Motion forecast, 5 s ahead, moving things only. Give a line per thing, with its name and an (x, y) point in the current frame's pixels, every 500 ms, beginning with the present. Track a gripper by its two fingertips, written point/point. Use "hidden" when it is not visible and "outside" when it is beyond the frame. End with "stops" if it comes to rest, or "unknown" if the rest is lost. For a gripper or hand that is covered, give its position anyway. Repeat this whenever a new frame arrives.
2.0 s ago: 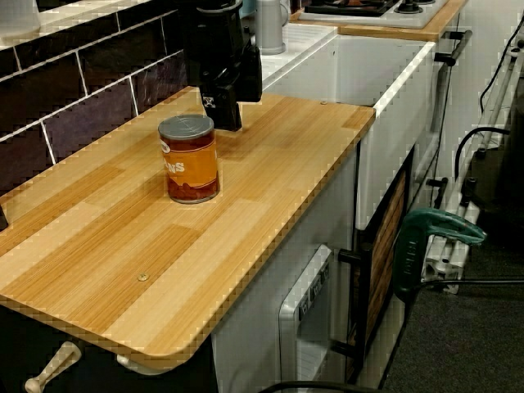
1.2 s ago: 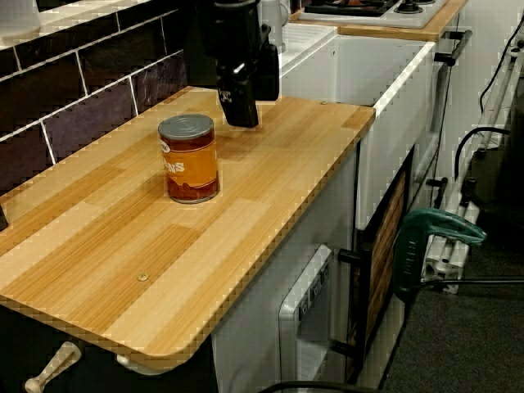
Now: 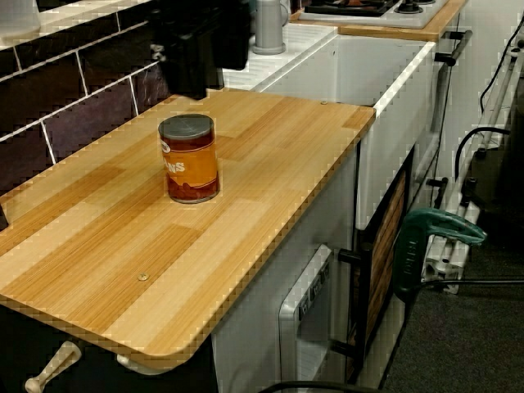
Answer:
orange can of beans: (190, 159) (190, 159) (191, 160) (194, 162) (194, 162) (194, 162) (194, 162) (198, 159) (224, 141) (251, 120) (266, 108)
black robot gripper: (192, 96)/(232, 67) (164, 141)/(206, 108) (140, 168)/(184, 133) (123, 169)/(168, 135) (115, 175)/(161, 139) (108, 187)/(155, 150) (100, 221)/(147, 183) (126, 237)/(168, 199) (167, 215)/(201, 179) (209, 186)/(234, 153) (234, 167)/(256, 137)

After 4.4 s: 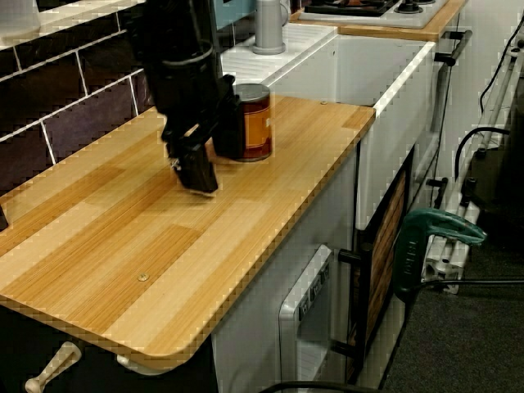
orange can of beans: (248, 123) (263, 111) (279, 99) (285, 94) stops
black robot gripper: (204, 190)/(229, 156) (229, 171)/(252, 140) (254, 152)/(274, 124) (258, 127)/(284, 101) (248, 97)/(284, 75) (244, 71)/(288, 52) (261, 60)/(306, 44) (278, 50)/(323, 36) (285, 58)/(331, 45) (286, 70)/(333, 57) (271, 78)/(318, 66)

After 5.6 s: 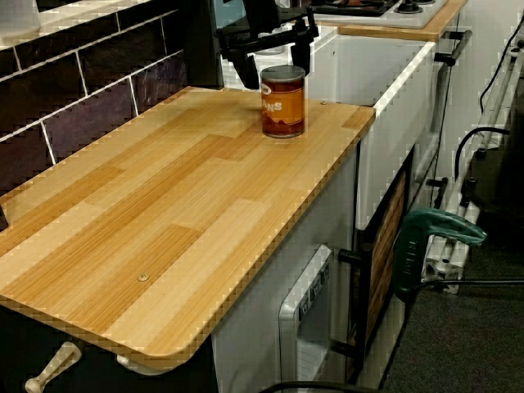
orange can of beans: (283, 102) (276, 113) (268, 125) (248, 140) (215, 156) (188, 169) (169, 180) (155, 189) stops
black robot gripper: (252, 88)/(301, 75) (248, 104)/(299, 91) (243, 120)/(297, 107) (222, 130)/(278, 117) (185, 138)/(245, 126) (156, 145)/(218, 131) (134, 150)/(197, 131) (113, 156)/(177, 133) (94, 172)/(155, 139) (74, 188)/(133, 145) (65, 221)/(122, 173)

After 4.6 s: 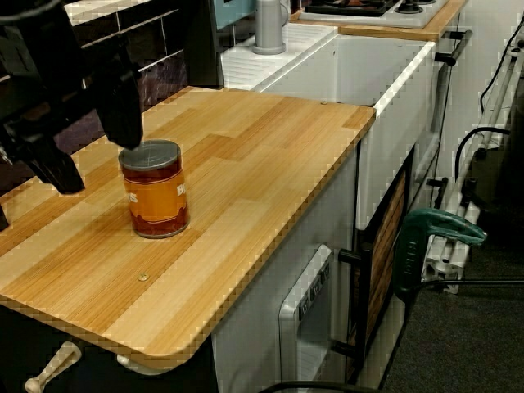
orange can of beans: (155, 189) (155, 189) (155, 189) (161, 181) (171, 167) (179, 153) (179, 135) stops
black robot gripper: (70, 191)/(129, 146) (63, 229)/(121, 180) (56, 267)/(113, 213) (73, 270)/(126, 219) (107, 252)/(152, 205) (140, 232)/(180, 192) (175, 210)/(210, 177) (161, 207)/(197, 171) (143, 206)/(180, 169) (120, 208)/(156, 171) (97, 210)/(133, 173)

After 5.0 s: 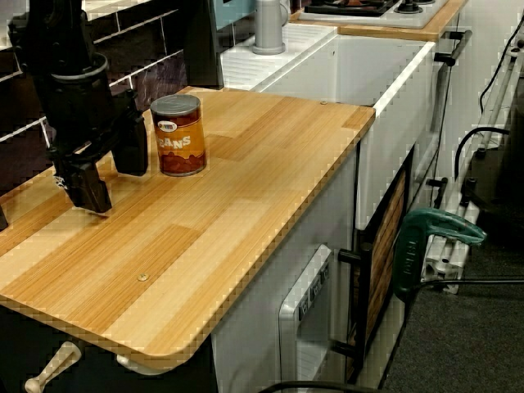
orange can of beans: (179, 135) (209, 119) (239, 104) (258, 93) (261, 91) (263, 90) (263, 90) (263, 90) (264, 90) (266, 89) (272, 95)
black robot gripper: (97, 210)/(133, 173) (144, 190)/(176, 156) (191, 169)/(220, 139) (223, 156)/(249, 128) (236, 135)/(262, 108) (247, 111)/(274, 85) (244, 91)/(272, 66) (238, 71)/(266, 49) (233, 67)/(262, 46) (231, 86)/(259, 64) (237, 95)/(266, 72)

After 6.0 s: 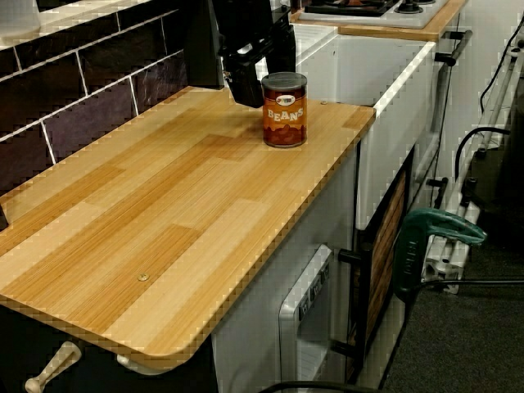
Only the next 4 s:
black robot gripper: (252, 106)/(282, 81) (249, 95)/(279, 68) (255, 84)/(284, 56) (273, 73)/(303, 45) (292, 62)/(322, 35) (305, 67)/(335, 40) (314, 81)/(342, 56) (322, 95)/(350, 73) (327, 104)/(355, 83)

